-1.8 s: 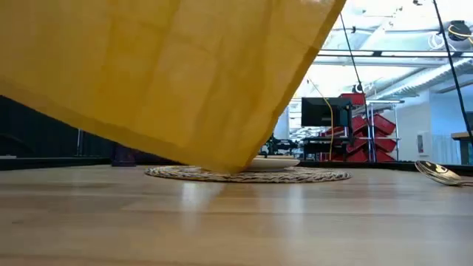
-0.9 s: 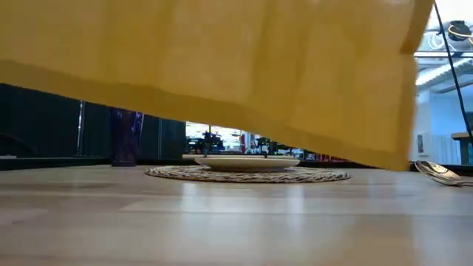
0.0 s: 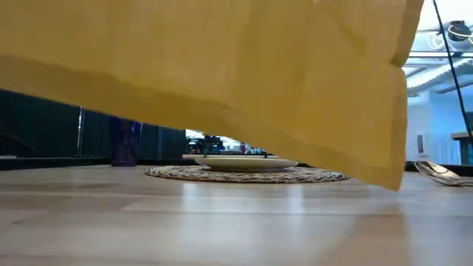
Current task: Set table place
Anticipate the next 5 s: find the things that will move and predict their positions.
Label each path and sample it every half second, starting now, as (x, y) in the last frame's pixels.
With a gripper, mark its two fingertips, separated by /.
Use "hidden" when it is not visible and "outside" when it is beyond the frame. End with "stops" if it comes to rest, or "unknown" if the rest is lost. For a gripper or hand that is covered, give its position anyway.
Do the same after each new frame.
yellow cloth napkin: (214, 59) (180, 78) (156, 72) (154, 76) (204, 95) (236, 131) (236, 126) (236, 133) stops

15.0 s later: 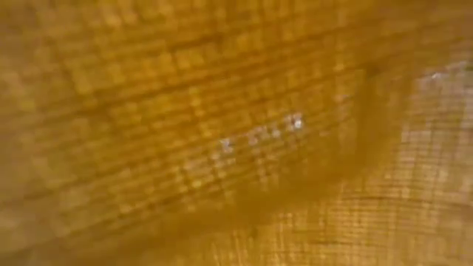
yellow cloth napkin: (236, 133) (236, 133) (235, 129) (260, 155) (270, 166) (270, 166) (270, 166) (270, 166) (270, 166) (270, 166) (276, 169)

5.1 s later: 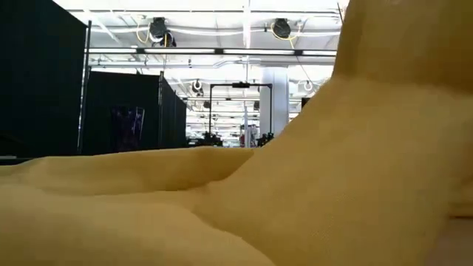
yellow cloth napkin: (277, 170) (248, 140) (236, 118) (236, 127) (236, 124) (236, 140) (229, 165) (213, 182) (211, 184) (214, 189) (226, 197)
left gripper: outside outside outside outside outside (8, 47)/(6, 50) (28, 73)/(25, 77) (29, 83)/(27, 87) (41, 80)/(39, 84) (58, 66)/(41, 91) outside
right gripper: outside outside outside outside outside (422, 19)/(425, 21) (435, 78)/(443, 81) (437, 94)/(469, 98) outside outside outside

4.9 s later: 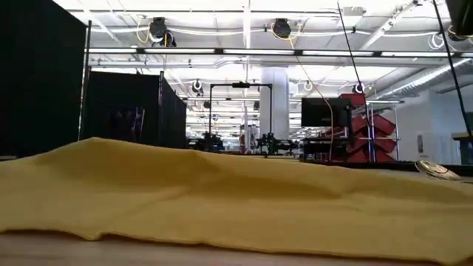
yellow cloth napkin: (225, 197) (227, 197) (238, 201) (240, 202) (235, 199) (235, 198) (229, 194) (210, 190) (189, 188) (182, 184) (177, 181)
left gripper: outside outside outside outside outside outside outside (94, 118)/(77, 141) (167, 103)/(144, 127) (173, 80)/(149, 115) (151, 67)/(125, 113)
right gripper: outside outside outside outside outside outside outside (312, 143)/(317, 146) (252, 149)/(257, 151) (230, 126)/(234, 129) (205, 90)/(209, 95)

